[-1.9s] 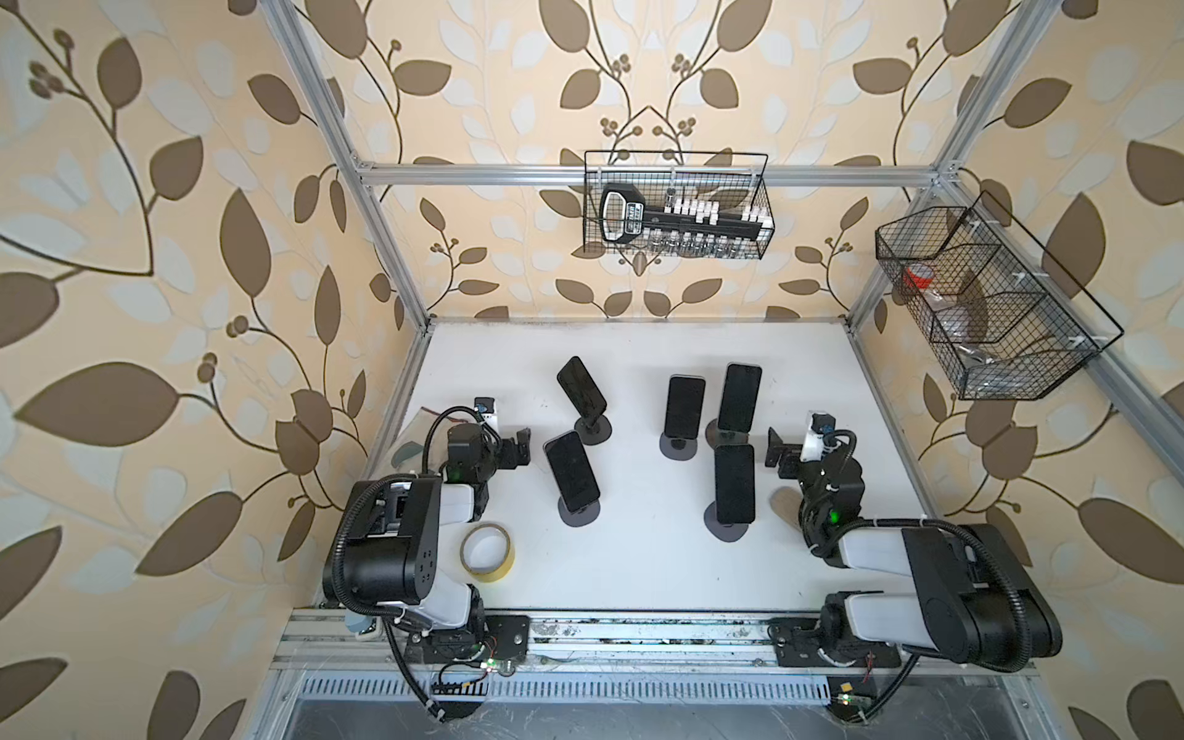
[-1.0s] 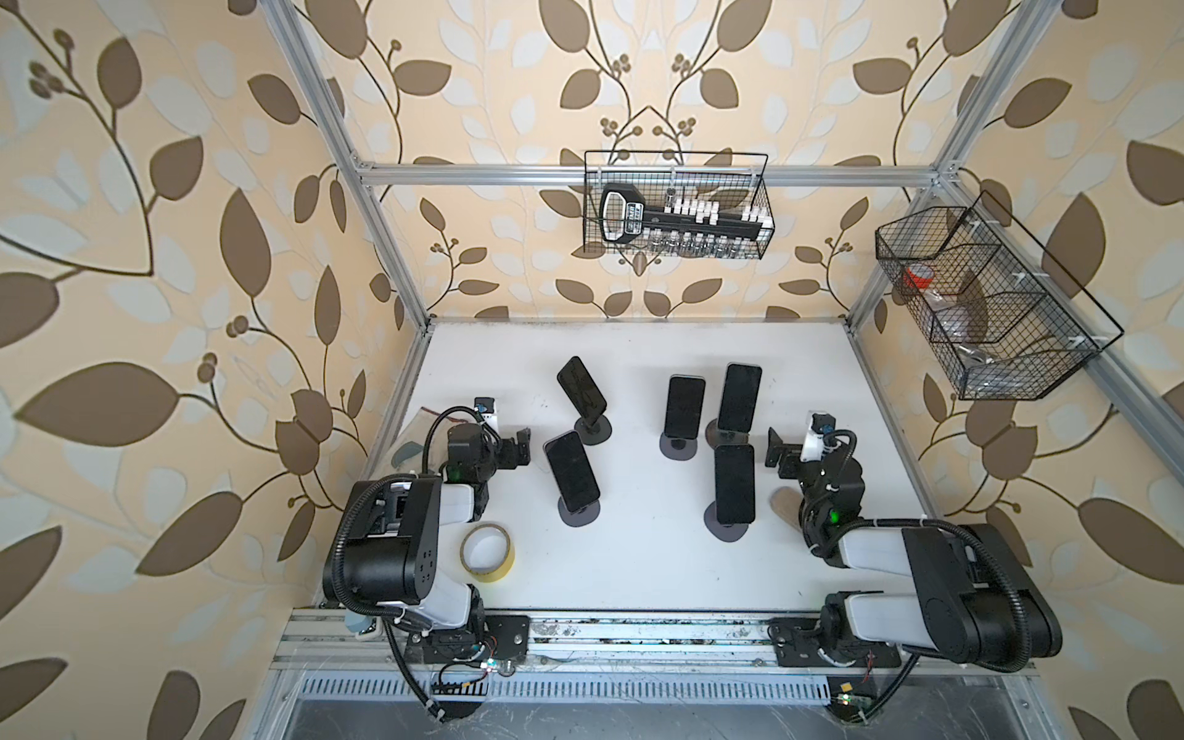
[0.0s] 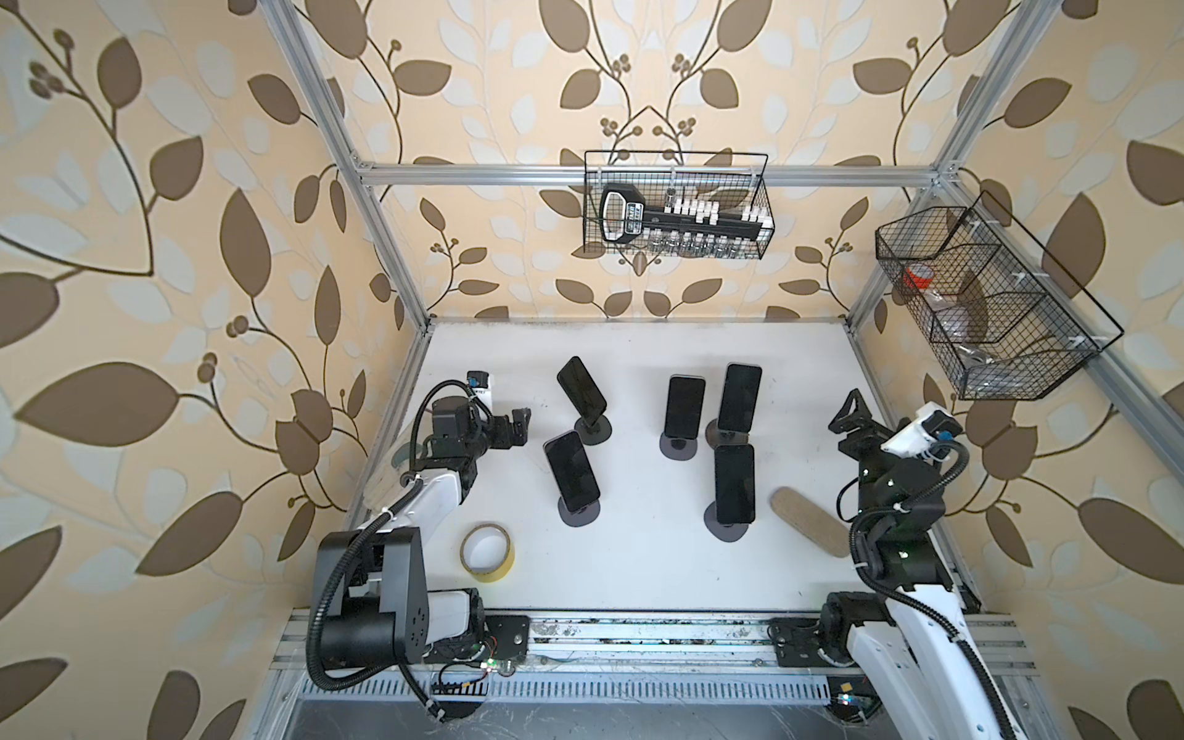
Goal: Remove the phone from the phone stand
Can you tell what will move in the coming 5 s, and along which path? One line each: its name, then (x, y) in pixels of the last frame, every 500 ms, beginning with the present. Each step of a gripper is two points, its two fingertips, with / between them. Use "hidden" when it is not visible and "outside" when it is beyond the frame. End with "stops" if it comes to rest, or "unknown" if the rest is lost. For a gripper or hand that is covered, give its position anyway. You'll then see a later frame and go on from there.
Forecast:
black smartphone: (572, 472) (572, 472) (572, 472) (572, 472) (572, 472) (572, 472) (572, 472) (572, 472) (578, 465) (588, 454) (633, 462)
left gripper: (527, 440)/(529, 411) (515, 444)/(518, 417) (503, 448)/(508, 423) stops
right gripper: (829, 425)/(855, 388) (720, 450)/(731, 412) (611, 475)/(608, 436) (549, 481)/(546, 444) (546, 479)/(567, 447) (547, 479)/(579, 451) (551, 476)/(585, 456) (553, 474)/(586, 458) (559, 467)/(593, 452) (570, 456)/(603, 441) (612, 462)/(648, 450)

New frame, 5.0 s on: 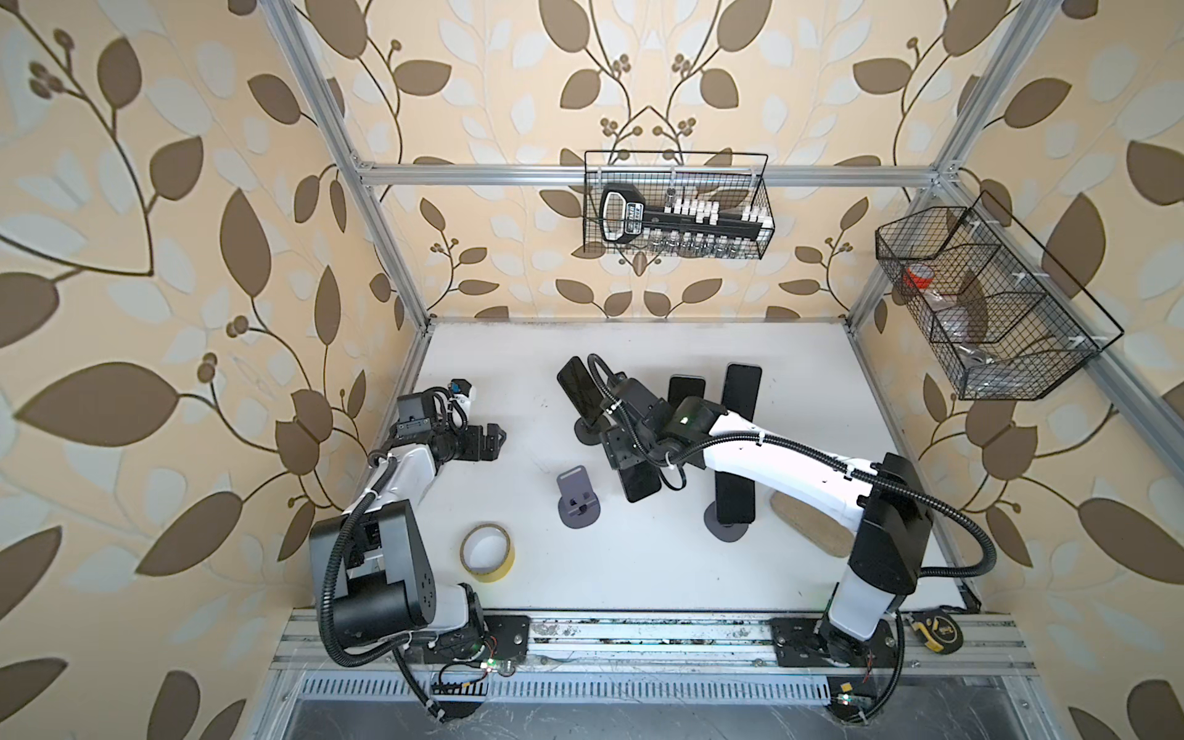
black smartphone: (633, 462) (648, 505) (657, 540) (665, 558) (670, 562) (666, 557) (662, 551) stops
right gripper: (612, 462)/(648, 450) (627, 505)/(659, 488) (636, 540)/(667, 522) (643, 558)/(673, 540) (648, 562)/(677, 544) (644, 559)/(673, 540) (640, 557)/(670, 536) (636, 553)/(668, 533) (635, 555)/(670, 531) (623, 512)/(616, 475) (579, 522)/(574, 488)

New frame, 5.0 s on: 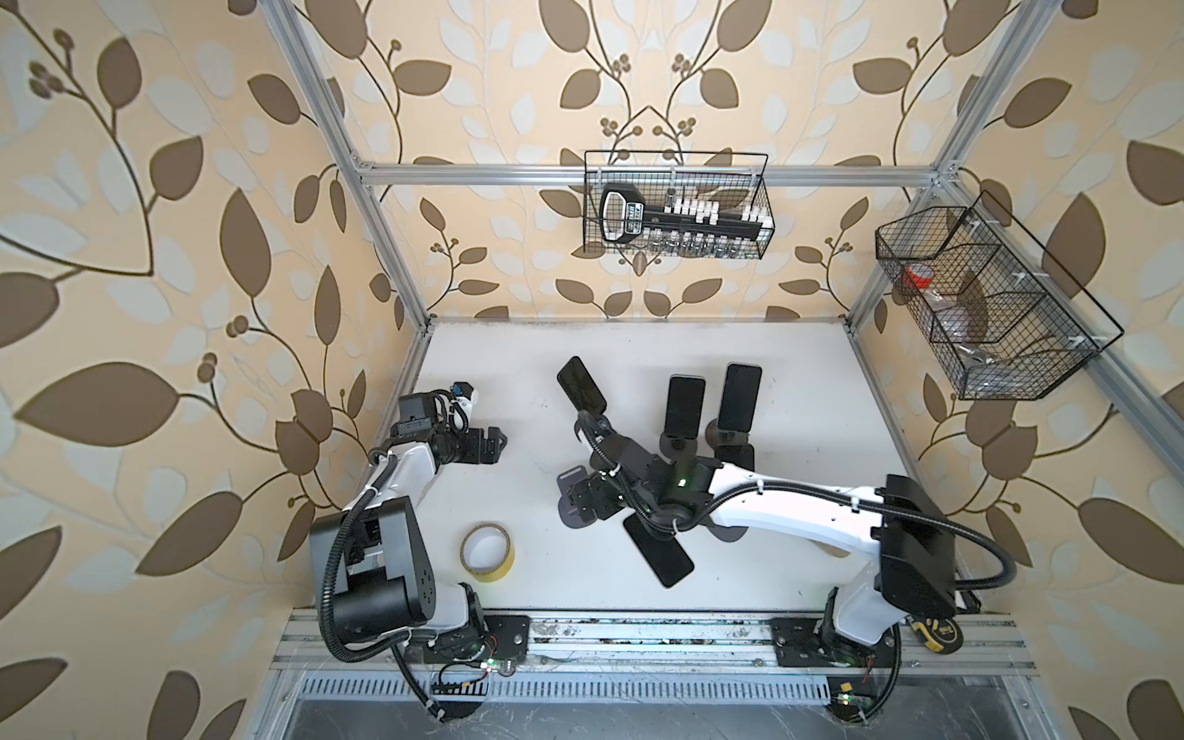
purple-grey phone stand: (577, 498) (577, 498) (577, 498) (577, 498) (577, 493) (580, 447) (638, 371) (722, 341) (771, 337) (766, 348) (749, 359)
right gripper: (579, 522)/(574, 488) (562, 526)/(572, 495) (563, 524)/(578, 500) (566, 521)/(579, 504) (569, 509)/(582, 494) (574, 460)/(586, 444) (635, 382)/(644, 365) (718, 348)/(726, 332) (766, 340)/(774, 323) (760, 348)/(766, 334) (744, 357)/(749, 342)

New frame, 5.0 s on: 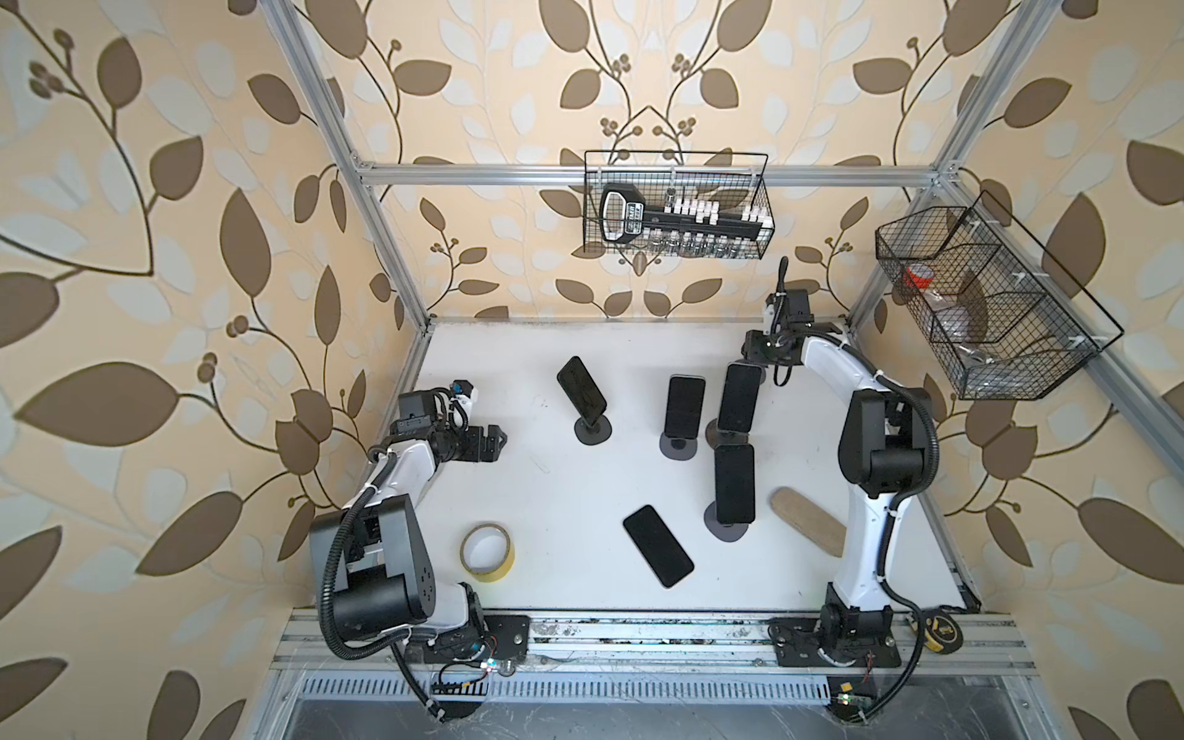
right gripper: (744, 357)/(749, 342) (734, 361)/(740, 340) (734, 355)/(744, 335) (746, 327)/(760, 307) (764, 327)/(777, 307) (753, 368)/(764, 342) (721, 438)/(730, 403) (712, 454)/(741, 431) (707, 466)/(755, 455) stops

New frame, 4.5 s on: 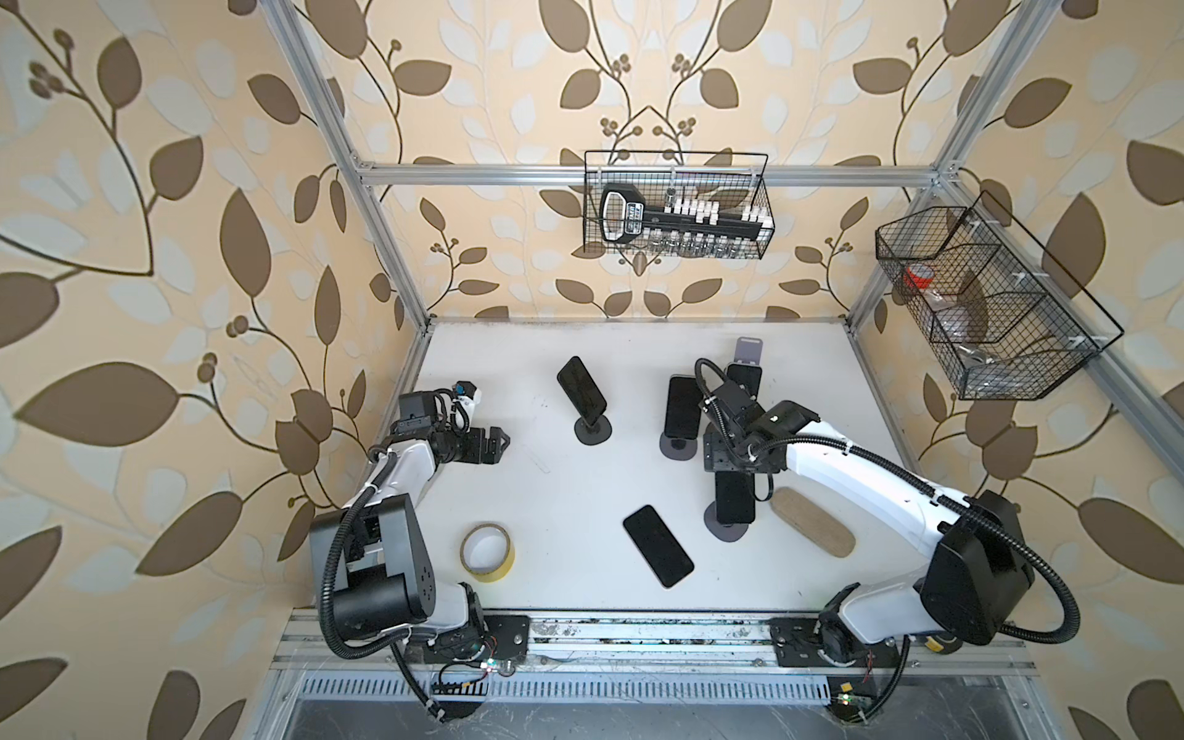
black smartphone: (734, 483) (736, 480) (737, 478) (740, 466) (739, 425) (688, 425) (633, 470) (602, 523) (597, 556) (604, 564) (608, 566)
right gripper: (712, 468)/(755, 464) (714, 468)/(756, 464) (716, 468)/(757, 464) (720, 459)/(761, 455) (719, 420)/(760, 417) (668, 422)/(708, 419) (612, 467)/(652, 459) (581, 522)/(617, 508) (577, 559)/(609, 539) (582, 567)/(614, 547) (586, 571)/(616, 549)

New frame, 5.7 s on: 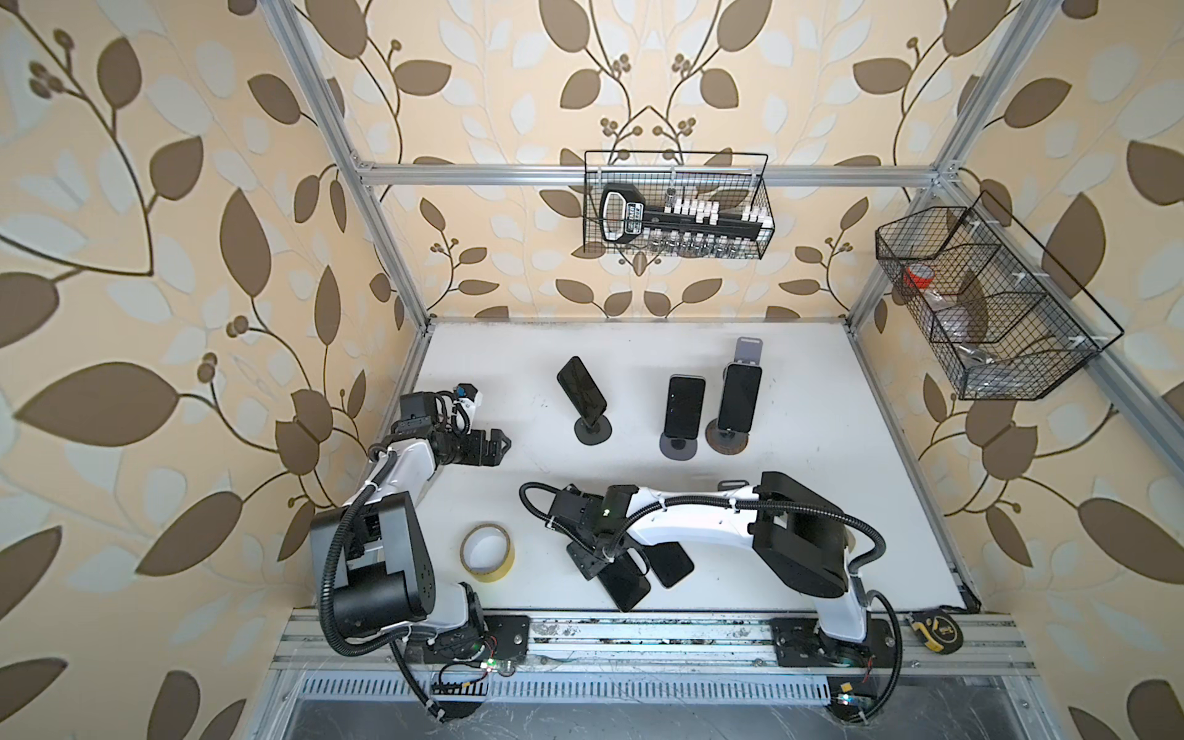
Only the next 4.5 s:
right gripper: (590, 575)/(620, 553) (588, 573)/(618, 551) (586, 575)/(618, 551) (581, 575)/(622, 548) (595, 538)/(601, 504) (651, 517)/(645, 481) (716, 508)/(715, 471) (713, 522)/(726, 495) (720, 519)/(734, 504) (730, 502)/(743, 490)

